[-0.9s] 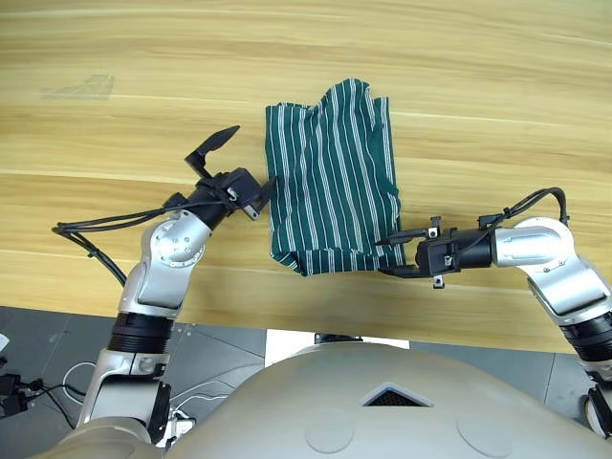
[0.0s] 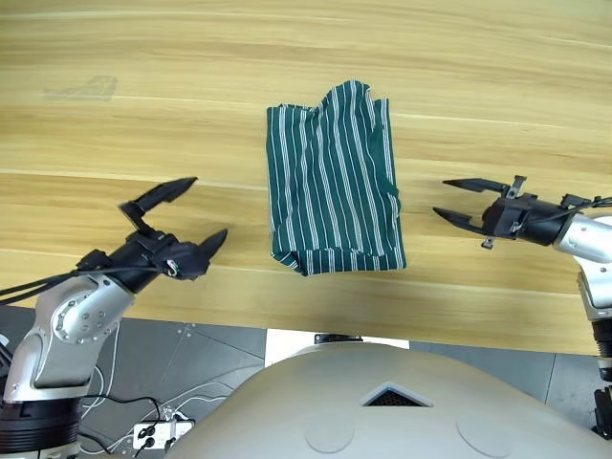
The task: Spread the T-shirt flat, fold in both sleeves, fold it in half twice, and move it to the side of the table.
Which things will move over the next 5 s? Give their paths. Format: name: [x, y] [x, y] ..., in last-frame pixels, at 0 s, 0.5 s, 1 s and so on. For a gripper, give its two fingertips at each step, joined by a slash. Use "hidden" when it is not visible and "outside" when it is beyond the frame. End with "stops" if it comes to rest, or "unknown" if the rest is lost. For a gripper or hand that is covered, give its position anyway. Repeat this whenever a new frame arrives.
green striped T-shirt: [334, 184] [333, 184] [332, 184] [330, 184] [326, 185] [326, 188] [328, 193] [330, 198] [334, 230] [338, 239] [332, 220]
left gripper: [198, 178]/[228, 229] [242, 199]/[259, 248] [286, 221]/[291, 267] [297, 236]/[295, 268] [288, 244]/[285, 258] [283, 245]/[280, 253] [281, 242]/[277, 251] [278, 239]/[274, 249] [276, 272]/[273, 282] [279, 254]/[276, 264] [280, 203]/[278, 215]
right gripper: [443, 182]/[432, 208] [419, 200]/[414, 228] [395, 218]/[395, 248] [381, 225]/[383, 257] [379, 234]/[380, 256] [382, 240]/[383, 253] [387, 239]/[388, 248] [392, 238]/[394, 244] [398, 253]/[401, 260] [401, 227]/[404, 234] [397, 180]/[396, 191]

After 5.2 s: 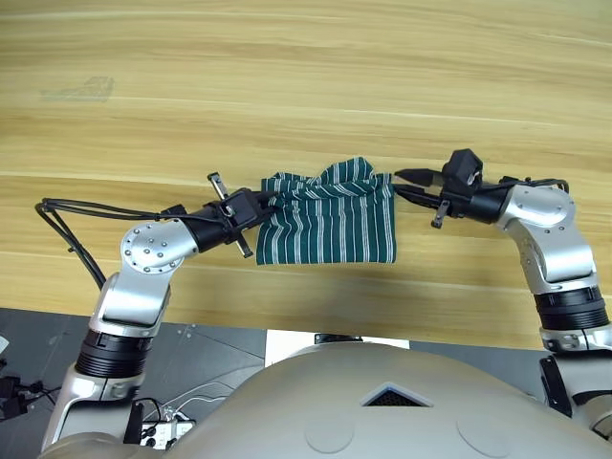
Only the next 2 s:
green striped T-shirt: [327, 215] [327, 215] [328, 211] [380, 190] [565, 164]
left gripper: [278, 194]/[277, 208] [270, 154]/[294, 184] [199, 82]/[262, 113] [96, 9]/[194, 23] [96, 46]/[191, 61]
right gripper: [394, 173]/[392, 186] [404, 145]/[384, 182] [384, 125]/[358, 181] [359, 124]/[364, 179] [559, 143]/[566, 163]

